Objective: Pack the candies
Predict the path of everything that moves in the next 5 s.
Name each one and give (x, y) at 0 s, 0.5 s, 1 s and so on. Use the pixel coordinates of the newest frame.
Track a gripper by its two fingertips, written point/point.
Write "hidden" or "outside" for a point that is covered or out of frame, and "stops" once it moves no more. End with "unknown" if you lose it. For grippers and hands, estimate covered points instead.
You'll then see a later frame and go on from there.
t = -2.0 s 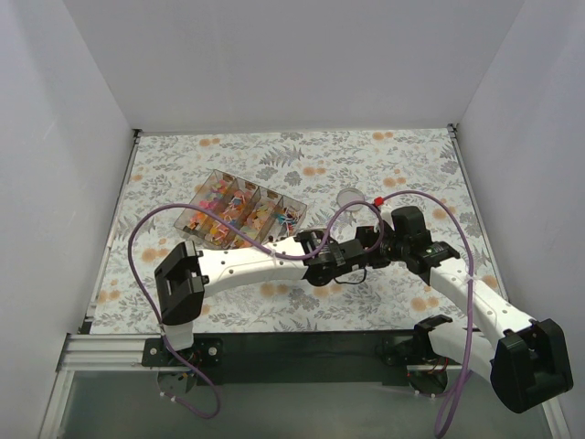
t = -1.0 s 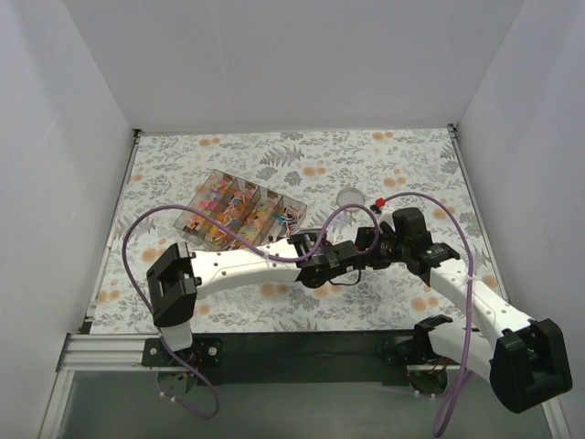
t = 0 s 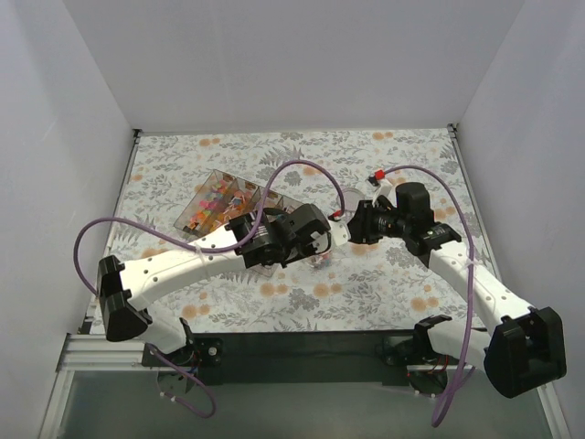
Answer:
metal scoop: (315, 243) (317, 242) (318, 240) (318, 241) (320, 241) (311, 239) (279, 238) (272, 241) stops
robot's left gripper: (289, 243)/(291, 246) (293, 244)/(295, 248) (291, 243)/(293, 247) (293, 247)/(294, 251) (301, 247)/(303, 251) (290, 242)/(293, 246) (249, 244)/(252, 246) (255, 248)/(258, 250) (259, 244)/(262, 246) (263, 238)/(266, 240) (266, 237)/(269, 239)
robot's right gripper: (337, 234)/(340, 233) (339, 235)/(339, 235) (343, 233)/(349, 232) (337, 230)/(347, 228) (336, 235)/(346, 234) (336, 230)/(347, 228) (340, 227)/(352, 224) (341, 233)/(354, 231) (341, 236)/(354, 234) (326, 204)/(337, 203) (304, 203)/(310, 204)

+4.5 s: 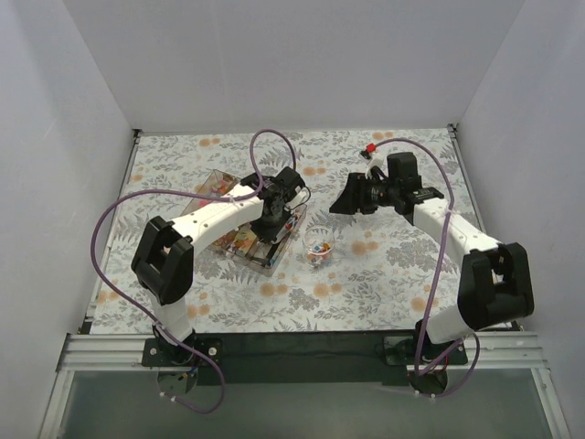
metal scoop: (273, 240) (273, 239) (273, 239) (272, 239) (272, 239) (273, 236) (273, 232) (273, 231) (273, 230) (282, 234) (303, 245)
robot's left gripper: (263, 239)/(266, 241) (266, 237)/(269, 239) (269, 234)/(272, 236) (271, 235)/(274, 236) (270, 236)/(273, 237) (264, 241)/(266, 243) (259, 237)/(262, 239) (253, 237)/(256, 239) (251, 241)/(253, 243) (255, 242)/(257, 245) (273, 253)/(275, 257)
robot's right gripper: (330, 209)/(341, 208) (306, 203)/(312, 203) (301, 207)/(305, 207) (302, 206)/(304, 206) (300, 206)/(304, 206) (300, 210)/(307, 210) (313, 209)/(321, 208) (324, 218)/(334, 216) (332, 227)/(342, 224) (338, 231)/(348, 229) (341, 230)/(351, 228)

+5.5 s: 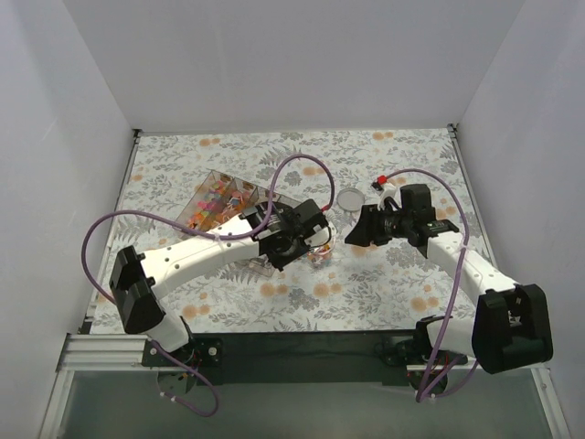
metal scoop: (309, 245) hidden hidden hidden hidden hidden (305, 226) (308, 228) (307, 229) (307, 230) (295, 225)
robot's left gripper: (277, 256)/(279, 260) (285, 256)/(287, 260) (283, 252)/(285, 255) (287, 249)/(287, 253) (282, 247)/(283, 250) (281, 247)/(282, 251) (280, 234)/(282, 238) (282, 241)/(284, 244) (283, 244)/(285, 247) (290, 241)/(293, 244) (286, 238)/(288, 240)
robot's right gripper: (345, 239)/(355, 237) (347, 243)/(358, 240) (347, 244)/(358, 241) (346, 245)/(357, 243) (346, 246)/(356, 243) (345, 245)/(355, 243) (333, 212)/(342, 209) (328, 212)/(338, 210) (324, 209)/(336, 206) (319, 216)/(330, 214) (317, 218)/(329, 217)

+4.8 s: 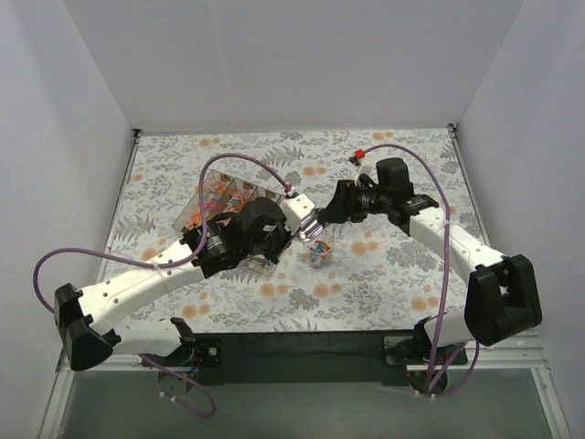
clear divided candy tray: (239, 220) (239, 220) (239, 220) (239, 220) (239, 220) (244, 218) (255, 212) (268, 204) stops
metal scoop: (306, 230) (272, 215) (253, 208) (249, 208) (249, 208) (249, 208) (246, 205) (242, 199) (243, 201) (239, 203) (238, 205)
robot's left gripper: (287, 239)/(289, 242) (265, 225)/(268, 227) (243, 218)/(246, 219) (238, 221)/(242, 222) (238, 218)/(241, 219) (235, 219)/(239, 221) (234, 225)/(238, 226) (227, 214)/(230, 216) (233, 205)/(236, 206) (226, 205)/(229, 207) (224, 211)/(227, 213)
robot's right gripper: (318, 218)/(329, 217) (318, 211)/(330, 210) (324, 223)/(336, 220) (309, 199)/(320, 194) (288, 200)/(296, 190) (296, 203)/(296, 203) (311, 197)/(311, 197) (323, 194)/(328, 187) (307, 173)/(317, 164) (284, 165)/(294, 159) (279, 172)/(286, 168)

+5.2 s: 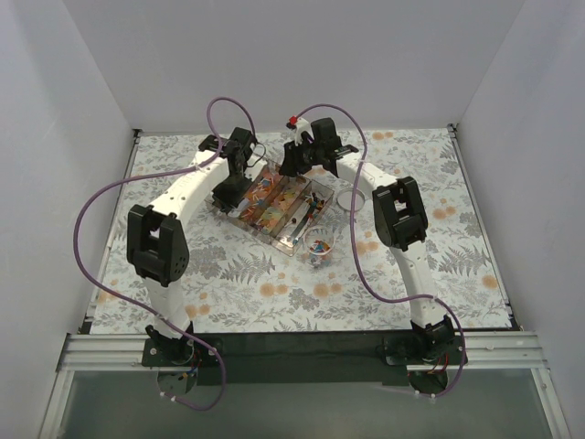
metal scoop: (238, 205) (243, 200) (247, 195) (248, 193) (251, 201) (242, 205) (238, 206) (240, 206) (246, 204) (251, 201) (255, 197)
robot's left gripper: (224, 211)/(227, 213) (231, 213)/(234, 215) (232, 204)/(235, 206) (231, 201)/(234, 202) (238, 207)/(241, 209) (227, 211)/(230, 213) (225, 210)/(228, 212) (230, 210)/(232, 212) (238, 212)/(241, 214) (243, 208)/(245, 209) (244, 209)/(246, 211)
robot's right gripper: (279, 173)/(285, 169) (280, 172)/(283, 170) (276, 177)/(283, 172) (271, 168)/(278, 162) (264, 194)/(270, 190) (275, 200)/(282, 196) (298, 213)/(307, 208) (302, 220)/(311, 215) (302, 220)/(311, 215) (302, 221)/(311, 216) (302, 202)/(311, 197)

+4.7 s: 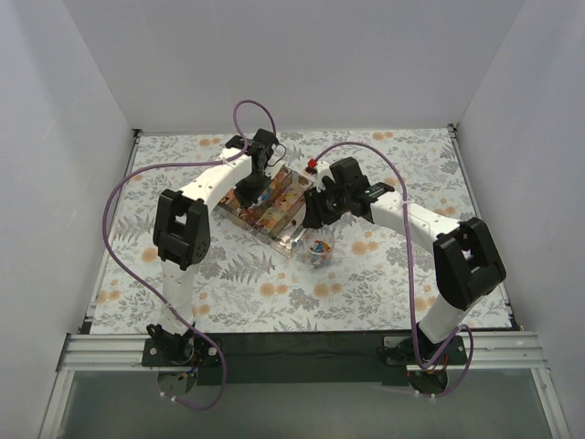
robot's right gripper: (304, 224)/(313, 219) (307, 171)/(316, 166) (302, 182)/(304, 180) (301, 182)/(302, 182) (300, 182)/(301, 182) (299, 184)/(300, 183) (295, 187)/(296, 186) (292, 192)/(297, 186) (288, 186)/(299, 173) (297, 190)/(310, 179) (299, 202)/(312, 191)

